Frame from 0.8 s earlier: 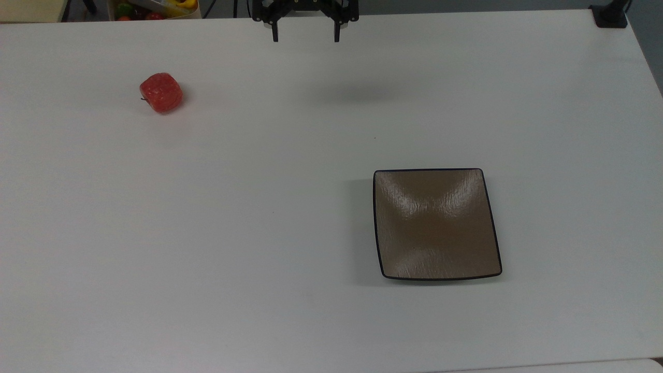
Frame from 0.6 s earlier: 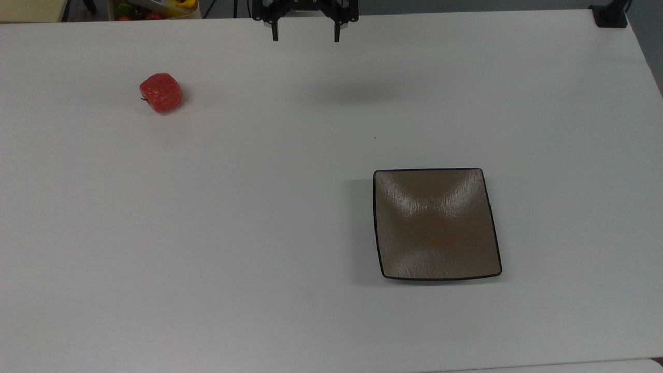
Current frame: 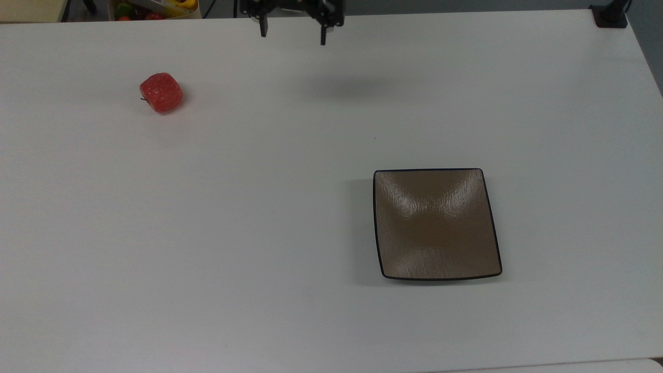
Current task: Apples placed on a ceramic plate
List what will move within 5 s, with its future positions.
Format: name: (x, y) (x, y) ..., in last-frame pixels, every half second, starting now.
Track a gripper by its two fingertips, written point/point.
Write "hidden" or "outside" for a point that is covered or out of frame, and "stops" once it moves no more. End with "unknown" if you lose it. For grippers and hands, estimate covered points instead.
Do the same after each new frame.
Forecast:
red apple: (162, 92) (162, 92) (162, 92) (162, 92) (162, 92) (159, 91) (180, 107) (240, 132) (348, 178) (402, 204) (426, 221)
gripper: (267, 35)/(320, 43) (189, 41)/(229, 63) (148, 55)/(176, 82) (141, 59)/(165, 87) (142, 77)/(165, 105) (148, 89)/(165, 109) (150, 95)/(166, 115) (221, 125)/(241, 143) (335, 180)/(361, 193) (394, 198)/(426, 209) (392, 194)/(435, 208)

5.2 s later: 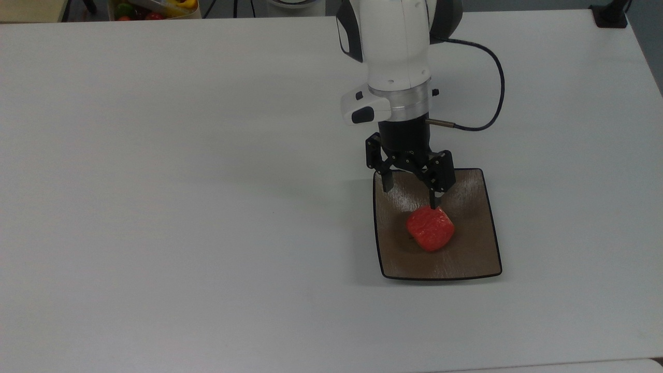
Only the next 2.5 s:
red apple: (431, 228) (428, 216) stops
gripper: (392, 193)/(436, 207) (352, 145)/(401, 157) (312, 114)/(361, 115) (268, 74)/(320, 78) (253, 59)/(307, 64) (252, 59)/(305, 64)

